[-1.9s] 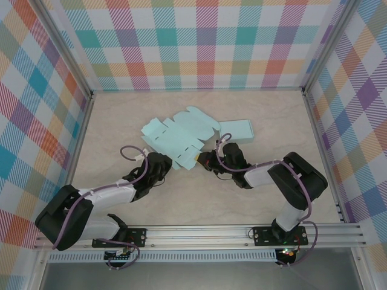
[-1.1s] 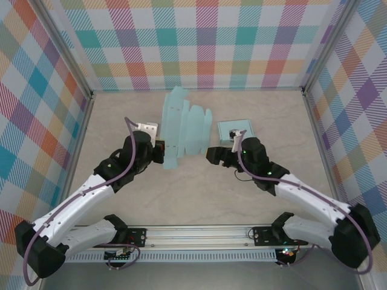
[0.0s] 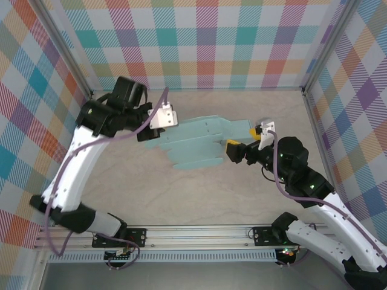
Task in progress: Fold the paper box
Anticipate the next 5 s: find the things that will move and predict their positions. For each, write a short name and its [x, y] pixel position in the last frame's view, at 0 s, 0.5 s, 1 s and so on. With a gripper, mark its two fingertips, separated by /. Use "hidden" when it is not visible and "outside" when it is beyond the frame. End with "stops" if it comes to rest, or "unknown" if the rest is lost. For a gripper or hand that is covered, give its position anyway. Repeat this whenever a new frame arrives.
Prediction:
light blue paper box blank: [194, 141] [197, 158] [203, 166] [207, 168] [211, 166] [212, 167] [213, 167] [214, 167] [215, 164] stops
robot's left gripper: [164, 125]/[164, 126] [178, 133]/[178, 133] [187, 142]/[187, 142] [192, 147]/[192, 147] [196, 147]/[196, 147] [199, 148]/[199, 148] stops
robot's right gripper: [228, 140]/[249, 131] [237, 139]/[260, 138] [241, 137]/[260, 141] [235, 142]/[248, 147] [228, 138]/[240, 142] [225, 140]/[237, 143] [221, 141]/[228, 144] [227, 147]/[233, 149] [241, 160]/[245, 162] [239, 155]/[245, 158] [237, 154]/[244, 157]

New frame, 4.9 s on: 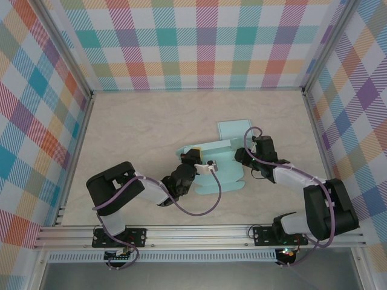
robot's left gripper: [199, 148]/[199, 148] [199, 148]/[199, 148] [202, 147]/[202, 147] [203, 146]/[203, 146] [201, 145]/[201, 146] [200, 146]/[200, 146] [197, 144]/[197, 144] [194, 144]/[194, 144] stops
robot's right gripper: [237, 154]/[244, 157] [236, 152]/[241, 154] [231, 151]/[235, 153] [227, 151]/[231, 154] [224, 152]/[229, 156] [232, 152]/[242, 157] [239, 147]/[257, 155] [246, 145]/[265, 154] [247, 142]/[262, 150] [249, 140]/[261, 146] [247, 136]/[253, 140]

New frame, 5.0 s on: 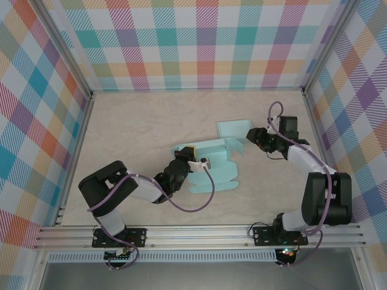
robot's left gripper: [193, 146]/[193, 146] [194, 147]/[194, 147] [197, 146]/[197, 146] [198, 146]/[198, 146] [196, 146]/[196, 146] [198, 146]/[198, 146] [200, 145]/[200, 145] [200, 142]/[200, 142] stops
robot's right gripper: [247, 136]/[252, 140] [240, 144]/[244, 148] [235, 155]/[239, 158] [228, 159]/[234, 161] [224, 158]/[230, 159] [223, 160]/[229, 160] [219, 155]/[227, 154] [221, 152]/[229, 151] [227, 152]/[236, 150] [243, 150]/[250, 152] [231, 147]/[238, 148]

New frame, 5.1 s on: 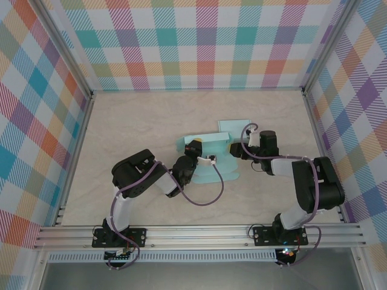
light blue paper box blank: [210, 157] [210, 157] [211, 157] [212, 158] [214, 159] [215, 160] [216, 162] [215, 164] [215, 165] [212, 161] [209, 160]
robot's left gripper: [199, 140]/[199, 140] [199, 140]/[199, 140] [200, 140]/[200, 140] [207, 138]/[207, 150] [198, 139]/[209, 153] [130, 134]/[158, 136] [137, 136]/[161, 133] [161, 140]/[182, 138] [168, 148]/[188, 147] [176, 145]/[196, 144] [165, 149]/[184, 144]
robot's right gripper: [229, 147]/[236, 148] [223, 146]/[231, 144] [223, 142]/[228, 141] [226, 141]/[228, 141] [228, 142]/[229, 142] [228, 142]/[230, 142] [229, 144]/[230, 144] [228, 147]/[229, 147] [226, 148]/[228, 148] stops

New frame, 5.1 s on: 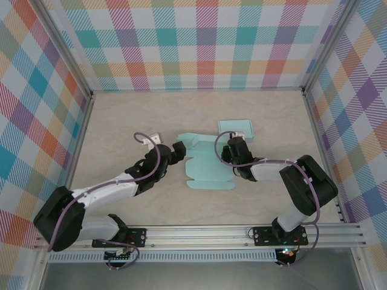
robot's left gripper: [161, 151]/[180, 144] [161, 163]/[178, 157] [172, 163]/[184, 159] [182, 156]/[190, 153] [184, 157]/[191, 155] [182, 157]/[192, 152] [191, 152]/[196, 151] [193, 154]/[196, 154] [184, 152]/[189, 153] [152, 143]/[156, 142] [164, 143]/[167, 143]

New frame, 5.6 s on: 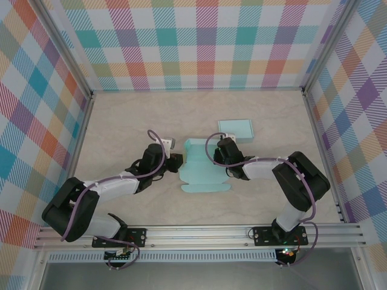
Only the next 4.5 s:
light blue paper box blank: [205, 166] [204, 164] [202, 163] [199, 160] [192, 157] [183, 156] [177, 157] [179, 160] [180, 163] [180, 169]
robot's left gripper: [179, 155]/[182, 156] [184, 155]/[188, 156] [187, 150]/[189, 152] [186, 145]/[187, 146] [183, 142]/[183, 142] [174, 138]/[174, 138] [168, 139]/[168, 139] [170, 144]/[172, 144] [172, 140]/[175, 141] [171, 136]/[178, 139]
robot's right gripper: [218, 152]/[220, 152] [218, 152]/[219, 152] [218, 152]/[219, 152] [217, 152]/[219, 152] [213, 155]/[214, 155] [204, 155]/[206, 155] [198, 156]/[200, 156] [200, 159]/[202, 159] [201, 160]/[202, 160] [199, 162]/[201, 163]

